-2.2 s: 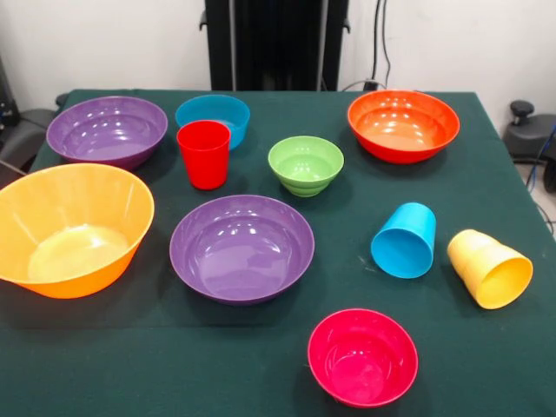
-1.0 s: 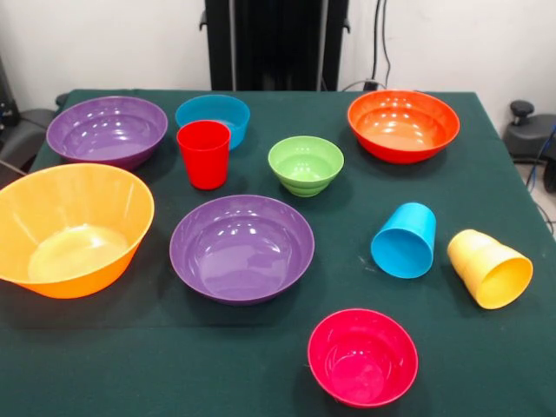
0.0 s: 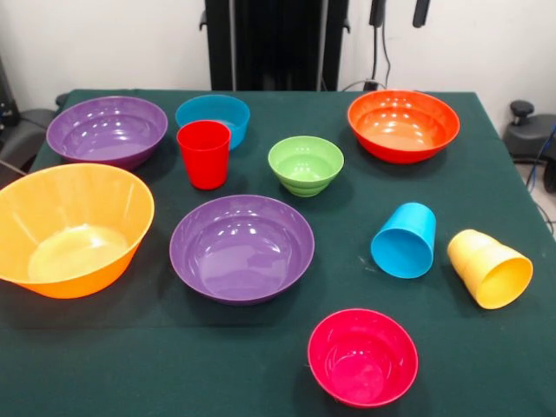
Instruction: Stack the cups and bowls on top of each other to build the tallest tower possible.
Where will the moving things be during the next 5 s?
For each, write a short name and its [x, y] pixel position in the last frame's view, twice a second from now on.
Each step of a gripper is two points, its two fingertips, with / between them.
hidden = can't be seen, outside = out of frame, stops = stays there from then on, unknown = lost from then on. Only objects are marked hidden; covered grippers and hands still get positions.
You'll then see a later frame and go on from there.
robot gripper: [375, 26]/[418, 27] [371, 35]/[413, 35] [370, 40]/[411, 40] [369, 45]/[410, 45] [364, 48]/[404, 48] [353, 53]/[392, 54] [353, 56]/[391, 57] [353, 56]/[391, 57] [349, 63]/[387, 63] [347, 71]/[384, 72] [345, 78]/[382, 79]

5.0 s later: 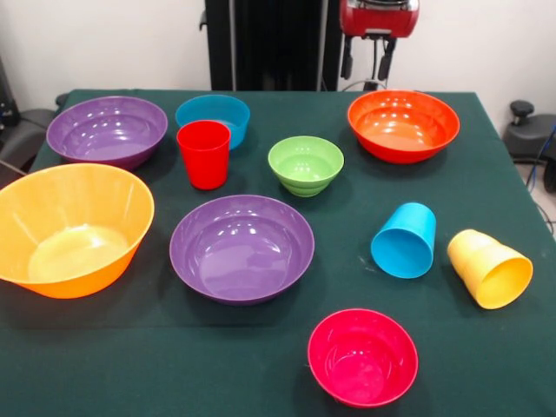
robot gripper: [345, 78]/[382, 79] [344, 81]/[380, 82] [343, 83]/[380, 84] [342, 87]/[378, 88] [341, 88]/[376, 89] [339, 88]/[374, 89] [337, 88]/[372, 89] [335, 89]/[371, 90] [333, 93]/[367, 96] [334, 100]/[366, 102] [336, 98]/[368, 101]

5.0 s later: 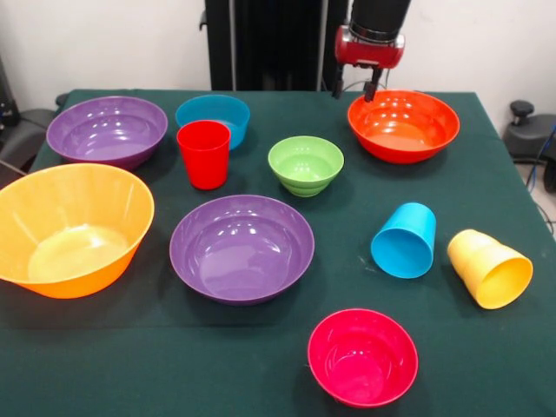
robot gripper: [336, 98]/[368, 101] [335, 100]/[366, 102] [333, 103]/[365, 106] [333, 106]/[365, 109] [332, 106]/[363, 110] [332, 105]/[363, 108] [331, 110]/[363, 114] [330, 118]/[362, 122] [329, 124]/[360, 128] [324, 123]/[356, 128] [321, 122]/[353, 127]

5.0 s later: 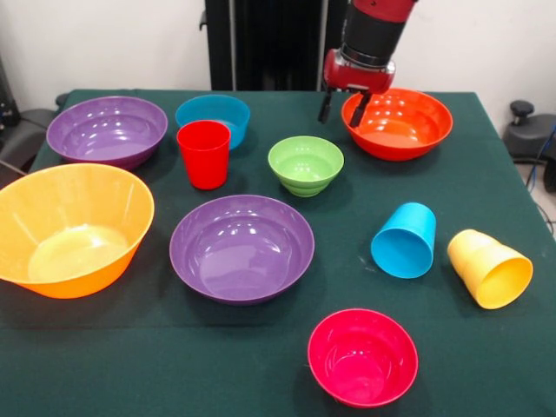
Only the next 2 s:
red-orange shallow bowl: [397, 123] [394, 123] [386, 123] stops
robot gripper: [321, 123]/[354, 127] [318, 122]/[350, 126] [324, 123]/[340, 125] stops

